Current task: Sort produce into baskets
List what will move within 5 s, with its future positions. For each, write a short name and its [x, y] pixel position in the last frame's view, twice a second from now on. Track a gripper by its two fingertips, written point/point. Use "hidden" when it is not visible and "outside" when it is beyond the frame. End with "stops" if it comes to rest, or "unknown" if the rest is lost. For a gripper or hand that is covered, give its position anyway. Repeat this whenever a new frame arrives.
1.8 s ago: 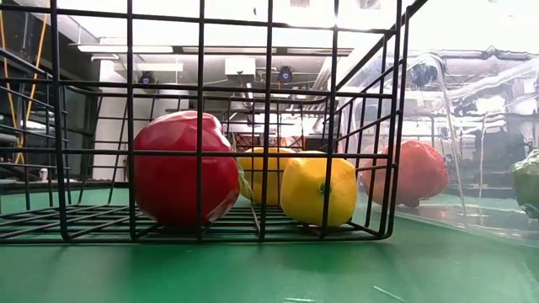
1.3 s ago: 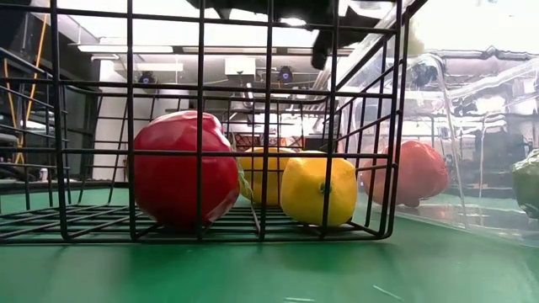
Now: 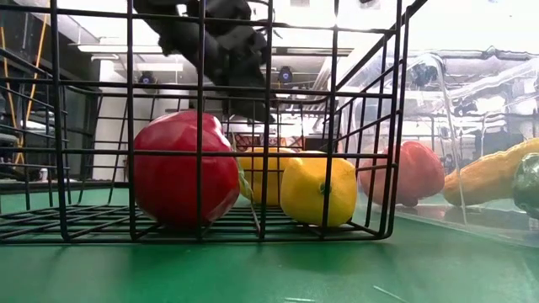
left gripper: [275, 123]/[263, 120] [276, 155]/[263, 153] [276, 162]/[264, 160] [263, 133]/[256, 132] [247, 94]/[242, 94] [254, 108]/[237, 107] [266, 135]/[235, 132] [277, 158]/[232, 155] [265, 155]/[221, 154] [253, 153]/[211, 153] [248, 152]/[209, 154]
right gripper: [360, 3]/[365, 2] [356, 6]/[361, 6] [355, 7]/[360, 7] [355, 7]/[360, 7] [355, 7]/[360, 7] [356, 7]/[361, 7] [357, 8]/[362, 8] [357, 9]/[362, 9] [359, 10]/[364, 10] stops

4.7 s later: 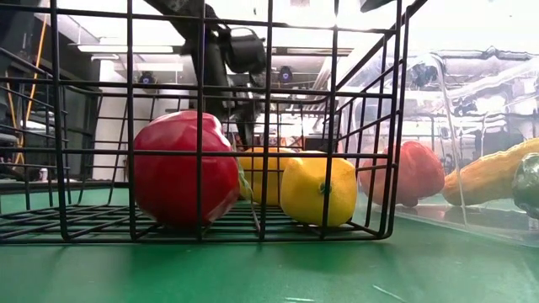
dark red apple: hidden hidden hidden hidden hidden [249, 11] hidden hidden hidden hidden [190, 0]
left gripper: [248, 151]/[206, 153] [249, 153]/[210, 154] [250, 155]/[214, 155] [256, 151]/[219, 155] [260, 121]/[225, 130] [268, 6]/[242, 24] outside outside outside outside [202, 0]/[185, 10]
right gripper: [360, 11]/[365, 11] [359, 15]/[364, 15] [358, 19]/[362, 19] [357, 22]/[361, 21] [357, 22]/[361, 21] [361, 13]/[366, 13] outside outside [366, 11]/[371, 11] [375, 17]/[379, 17] [372, 10]/[377, 11]

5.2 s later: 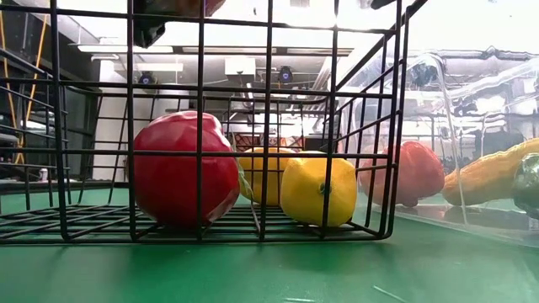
dark red apple: [190, 0] hidden [24, 161] [52, 162] [90, 164] [88, 166] [88, 166] [88, 166] [88, 166] [88, 166] [105, 166]
red tomato with green leaves: [187, 169] [187, 169] [214, 170] [234, 172] [237, 173] [237, 173] [237, 173] [237, 173] [237, 173] [237, 173] [245, 173]
yellow lemon with green stem: [318, 189] [318, 189] [319, 189] [320, 189] [320, 189] [320, 189] [320, 189] [320, 189] [320, 189] [320, 189] [334, 189]
black wire basket: [202, 122] [202, 122] [202, 122] [202, 122] [202, 122] [202, 122] [202, 122] [202, 122] [202, 122] [202, 122] [213, 122]
left gripper: [202, 0]/[185, 10] outside outside outside [32, 175]/[0, 172] [40, 185]/[0, 185] [27, 182]/[0, 182] [17, 166]/[0, 166] outside outside [21, 181]/[0, 181]
right gripper: [371, 8]/[376, 8] outside outside outside [354, 10]/[359, 10] [349, 23]/[353, 22] stops

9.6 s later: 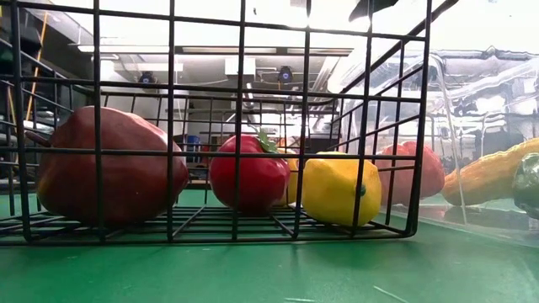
dark red apple: [112, 167] [112, 167] [163, 169] [166, 169] [166, 168] stops
red tomato with green leaves: [249, 173] [249, 173] [281, 174] stops
yellow lemon with green stem: [341, 189] [341, 189] [381, 189] stops
yellow lemon: hidden hidden hidden hidden hidden hidden [217, 183] [205, 183] stops
long yellow squash: [502, 173] [502, 173] [510, 180] [508, 189] stops
black wire basket: [220, 122] [220, 122] [245, 122] stops
left gripper: outside outside outside outside outside outside outside outside outside [169, 13]/[166, 10] [173, 24]/[168, 22]
right gripper: [349, 20]/[353, 19] [349, 20]/[353, 19] [349, 20]/[353, 19] [349, 20]/[353, 19] [364, 22]/[356, 16] [382, 25]/[359, 11] [401, 28]/[362, 7] [448, 63]/[414, 59] [463, 125]/[424, 121] [460, 158]/[419, 155] [454, 169]/[413, 167]

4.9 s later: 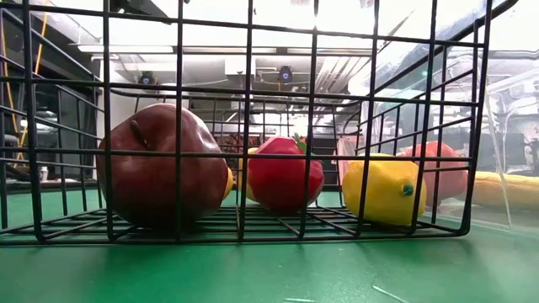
dark red apple: [162, 167] [162, 167] [162, 167] [162, 167] [153, 165] [125, 164] [100, 167] [94, 167] stops
red pomegranate with label: hidden hidden hidden hidden hidden [265, 150] [215, 158] [208, 159] stops
left gripper: [173, 24]/[168, 22] [173, 24]/[168, 22] [172, 19]/[168, 16] [171, 9]/[167, 7] [171, 9]/[167, 7] [185, 19]/[181, 17] [222, 64]/[210, 61] [254, 124]/[231, 120] [268, 148]/[238, 148] [278, 155]/[249, 155] [283, 148]/[262, 148]
right gripper: [455, 168]/[413, 167] [451, 170]/[413, 168] [451, 132]/[414, 129] [451, 80]/[417, 76] outside [377, 7]/[315, 14] [417, 10]/[359, 21] [411, 1]/[368, 5] [380, 2]/[369, 4] [375, 5]/[370, 6] [376, 7]/[371, 8]

